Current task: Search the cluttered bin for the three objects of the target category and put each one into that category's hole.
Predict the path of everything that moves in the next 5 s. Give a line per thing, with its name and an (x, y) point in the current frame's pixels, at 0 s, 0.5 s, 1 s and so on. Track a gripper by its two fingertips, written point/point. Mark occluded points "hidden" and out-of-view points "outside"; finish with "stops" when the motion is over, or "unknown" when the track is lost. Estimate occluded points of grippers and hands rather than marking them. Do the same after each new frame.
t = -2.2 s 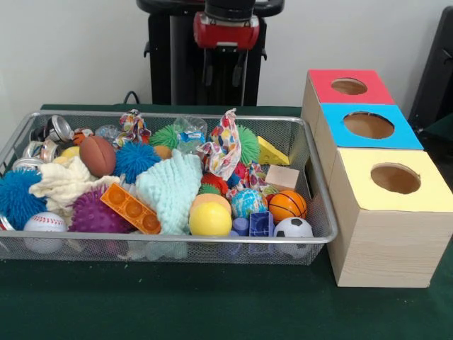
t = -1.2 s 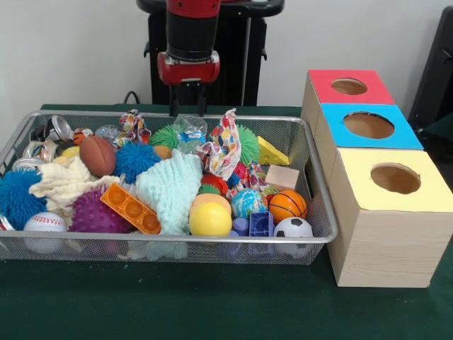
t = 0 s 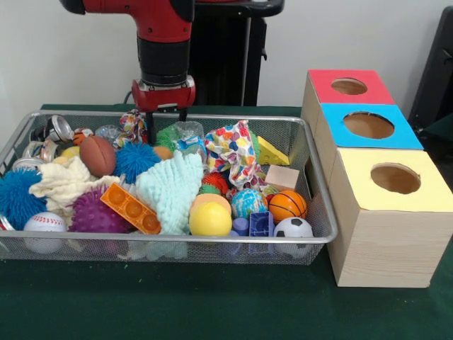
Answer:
crushed clear plastic bottle: (190, 142) (190, 143) (189, 143) (189, 143) (189, 143) (189, 143) (188, 144) (188, 147) (190, 151) (190, 145) (190, 145)
gripper: (175, 140)/(155, 143) (175, 142)/(155, 146) (156, 127)/(133, 130) (160, 125)/(137, 128) (171, 128)/(148, 133) (178, 131)/(155, 136) (174, 136)/(152, 141) (167, 143)/(145, 148) (158, 152)/(135, 157) (159, 158)/(137, 163) (162, 159)/(140, 164)

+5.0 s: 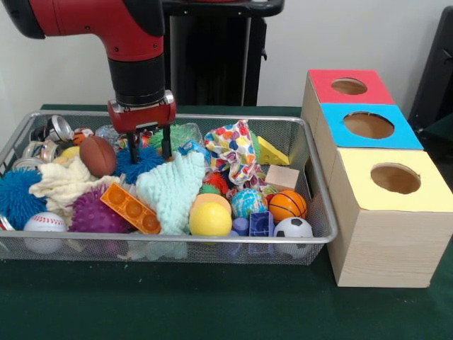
brown toy football: (98, 157) (98, 157) (98, 157) (97, 157) (96, 157) (88, 157) (80, 155) stops
gripper: (162, 159)/(140, 164) (157, 158)/(135, 163) (153, 160)/(130, 165) (151, 167)/(129, 172) (151, 169)/(129, 175) (137, 159)/(114, 165) (130, 155)/(107, 160) (140, 159)/(118, 165) (142, 164)/(120, 171) (146, 172)/(124, 179) (134, 176)/(134, 176)

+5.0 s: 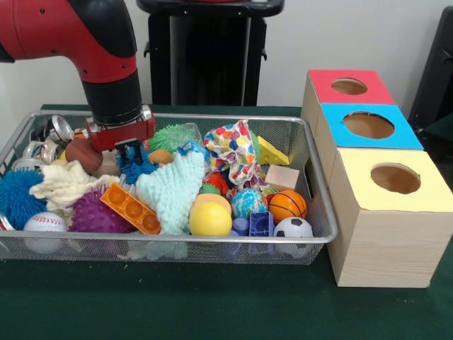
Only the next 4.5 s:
blue spiky ball: (137, 166) (136, 161) (142, 140) (161, 111) (214, 99) (264, 108) (280, 126) (264, 140) (257, 160) (257, 170)
gripper: (135, 177)/(135, 177) (130, 170)/(130, 170) (135, 140)/(135, 140) (148, 106)/(148, 106) (203, 83)/(203, 83) (266, 94)/(266, 94) (284, 116)/(284, 116) (267, 124)/(267, 124) (269, 120)/(247, 128) (270, 113)/(247, 120)

